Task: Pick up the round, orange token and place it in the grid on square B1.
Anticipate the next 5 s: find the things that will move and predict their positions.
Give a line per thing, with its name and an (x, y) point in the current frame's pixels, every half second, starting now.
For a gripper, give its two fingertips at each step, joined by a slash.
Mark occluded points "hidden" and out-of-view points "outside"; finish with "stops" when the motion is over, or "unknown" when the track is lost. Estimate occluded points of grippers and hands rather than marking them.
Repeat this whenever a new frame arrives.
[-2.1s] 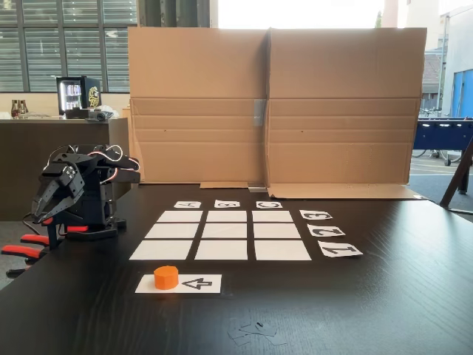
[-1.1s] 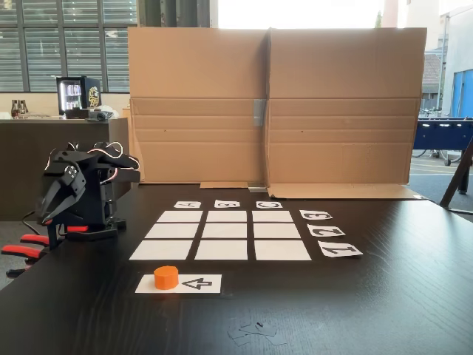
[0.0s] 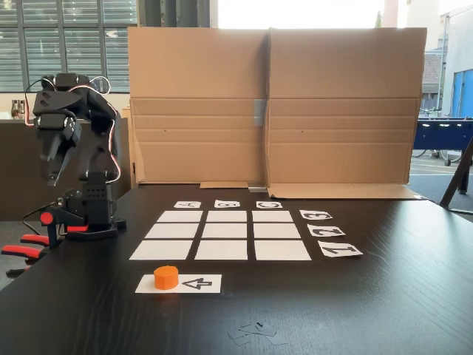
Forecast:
black robot gripper: (52, 185)/(50, 181) (57, 189)/(40, 137) (81, 223)/(72, 178) (106, 252)/(116, 217) (132, 265)/(164, 226) (140, 272)/(187, 209) (149, 281)/(207, 217) (150, 282)/(209, 215) (152, 284)/(194, 245) (155, 287)/(180, 279) (159, 285)/(217, 233)

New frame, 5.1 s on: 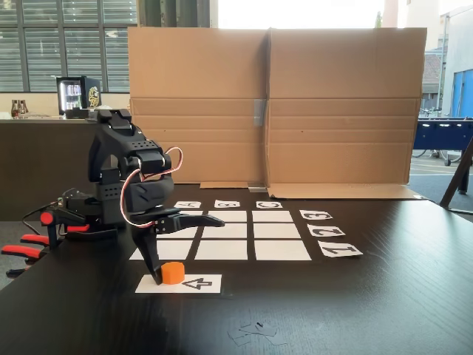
orange token: (173, 273) (176, 271) (176, 271) (176, 271) (176, 271) (177, 271) (179, 255) (184, 214) (207, 175) (210, 194) (209, 218)
black robot gripper: (160, 284)/(224, 224) (163, 270)/(226, 208) (163, 270)/(227, 211) (163, 275)/(222, 221) (164, 276)/(204, 247) (165, 277)/(186, 274) (167, 261)/(189, 256) (172, 221)/(195, 211) (197, 181)/(218, 168) (201, 202)/(221, 192) (200, 225)/(220, 216)

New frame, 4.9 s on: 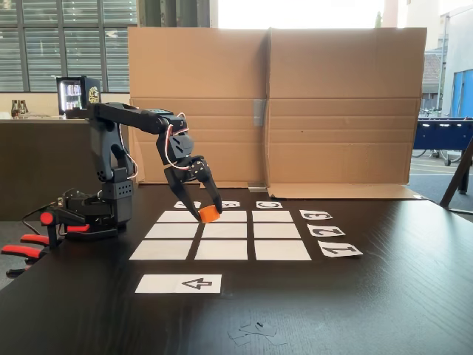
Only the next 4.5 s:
orange token: (209, 214) (210, 233) (212, 244) stops
black robot gripper: (200, 221)/(220, 212) (201, 240)/(221, 232) (202, 250)/(225, 242) (199, 252)/(238, 225) (160, 223)/(194, 160) (108, 207)/(124, 147) (60, 213)/(64, 186) (32, 216)/(29, 209) stops

